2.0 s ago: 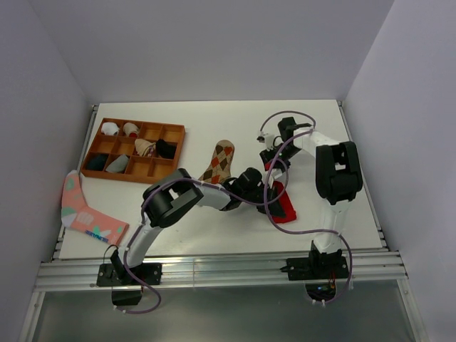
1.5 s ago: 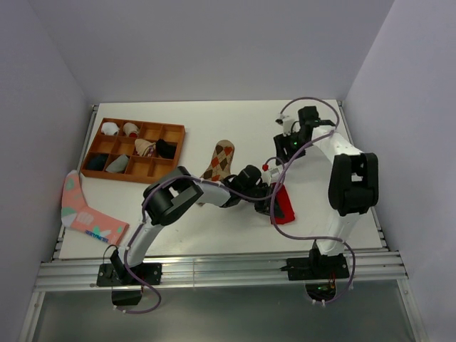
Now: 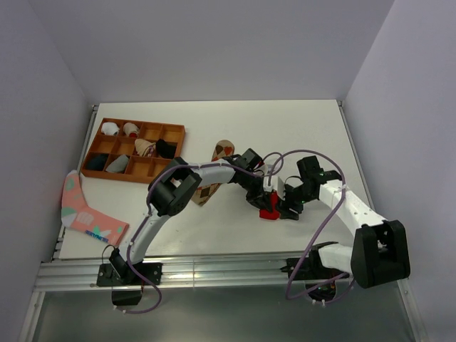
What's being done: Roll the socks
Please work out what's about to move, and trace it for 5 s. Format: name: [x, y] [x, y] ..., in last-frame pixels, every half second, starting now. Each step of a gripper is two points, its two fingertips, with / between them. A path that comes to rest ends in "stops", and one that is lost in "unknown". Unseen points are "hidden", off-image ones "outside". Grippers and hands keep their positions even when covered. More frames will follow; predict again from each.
robot's left gripper: [269, 213]/[270, 213] [269, 213]/[270, 213] [269, 213]/[270, 213] [266, 213]/[267, 212] [264, 209]/[265, 209] [264, 206]/[265, 206] [264, 205]/[265, 205] [260, 203]/[264, 201] [254, 189]/[260, 187] [263, 185]/[268, 184] [257, 187]/[257, 187]
robot's right gripper: [280, 217]/[280, 204] [277, 221]/[277, 207] [277, 215]/[277, 210] [276, 214]/[276, 211] [276, 212]/[276, 210] [277, 211]/[277, 209] [278, 209]/[279, 207] [280, 208]/[280, 206] stops

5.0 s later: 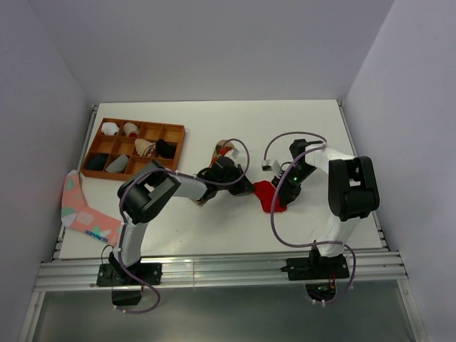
red sock: [271, 197] [270, 196] [270, 196] [271, 195] [272, 196] [273, 196] [276, 197] [277, 198] [275, 197] [269, 199] [263, 206]
robot's left gripper: [254, 188]/[254, 188] [252, 189]/[252, 189] [250, 186]/[254, 186] [257, 197]/[263, 200] [268, 192]/[274, 197] [267, 200]/[272, 205] [272, 204]/[272, 204] [274, 205]/[274, 205] [273, 205]/[273, 205] [265, 205]/[265, 205] [258, 210]/[258, 210]
robot's right gripper: [282, 206]/[283, 204] [281, 204]/[281, 203] [280, 204]/[281, 203] [280, 204]/[281, 203] [280, 204]/[281, 203] [280, 204]/[281, 203] [282, 206]/[283, 204] [280, 202]/[286, 196] [284, 188]/[290, 181] [287, 203]/[291, 192] [279, 211]/[279, 197]

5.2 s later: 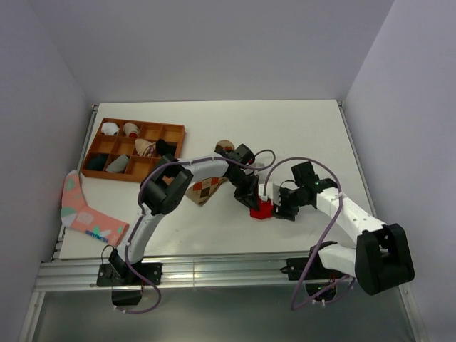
red sock: [261, 208] [259, 208] [258, 208] [257, 208] [257, 210] [259, 207] [262, 204] [264, 204] [266, 204] [268, 203] [270, 203]
robot's left gripper: [257, 212]/[257, 212] [256, 215]/[256, 215] [255, 215]/[255, 215] [254, 216]/[254, 216] [252, 216]/[252, 216] [251, 209]/[253, 208] [240, 197]/[243, 197] [253, 195]/[257, 197] [260, 204]/[265, 208] [265, 207]/[267, 208] [270, 207]/[270, 207]
robot's right gripper: [276, 217]/[275, 203] [269, 218]/[268, 204] [268, 223]/[266, 209] [266, 223]/[265, 214] [264, 219]/[264, 216] [266, 216]/[265, 213] [270, 214]/[270, 212] [271, 212]/[271, 211] [272, 210]/[272, 209] [273, 210]/[273, 209] [276, 206]/[280, 200]

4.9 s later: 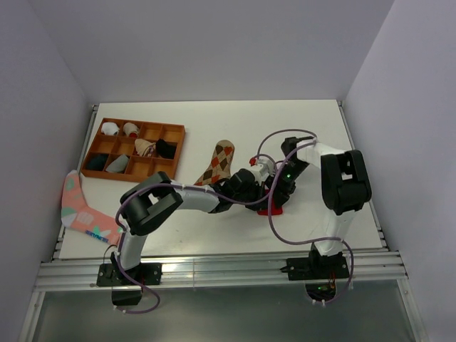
red sock: [270, 203] [273, 205] [272, 206] [269, 210] stops
robot's left gripper: [269, 207]/[269, 207] [273, 209]/[273, 209] [271, 210]/[271, 210] [269, 212]/[269, 212] [268, 213]/[268, 213] [267, 214]/[267, 214] [267, 215]/[267, 215] [267, 215]/[267, 215] [262, 212]/[265, 211] [247, 202]/[251, 202] [255, 196]/[259, 199]
robot's right gripper: [276, 208]/[278, 202] [279, 191]/[284, 183] [287, 208]/[290, 198] [281, 222]/[282, 209] [277, 224]/[277, 211] [276, 223]/[276, 210] [274, 223]/[273, 210] [272, 218]/[272, 215] [272, 218]/[272, 214] stops

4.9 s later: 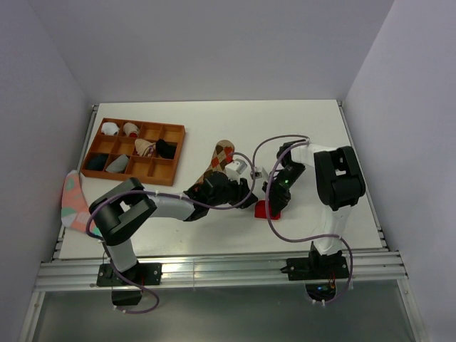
red sock: [268, 210] [270, 210] [271, 210] [272, 210] [274, 210] [276, 209] [277, 208] [277, 209] [272, 212] [270, 215] [269, 217]
robot's left gripper: [253, 196]/[258, 198] [264, 201]/[268, 205] [265, 204]/[270, 209] [268, 207]/[273, 212] [274, 210]/[274, 210] [276, 208]/[276, 208] [278, 208]/[278, 208] [277, 208]/[277, 208] [271, 211]/[271, 211] [270, 215]/[270, 215] [269, 216]/[269, 216]
robot's right gripper: [273, 215]/[273, 213] [275, 215]/[275, 213] [276, 215]/[276, 213] [276, 215]/[277, 214] [278, 215]/[280, 212] [282, 209]/[287, 203] [287, 200]/[294, 194] [292, 199]/[298, 192] [290, 214]/[293, 204] [285, 220]/[287, 206] [280, 222]/[280, 207]

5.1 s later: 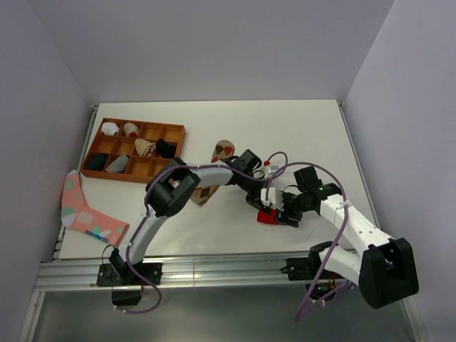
red sock: [269, 217] [269, 219] [267, 219] [263, 216] [259, 208] [258, 205] stops
robot's left gripper: [269, 216]/[269, 216] [269, 217]/[269, 217] [267, 218]/[267, 218] [264, 214]/[264, 214] [239, 182]/[242, 181] [242, 199]/[246, 197] [249, 201]/[254, 197] [252, 210]/[258, 205] [254, 210]/[258, 204] stops
robot's right gripper: [279, 223]/[279, 208] [277, 228]/[276, 213] [275, 227]/[274, 216] [272, 222]/[272, 217] [268, 215]/[269, 210] [265, 211]/[267, 206] stops

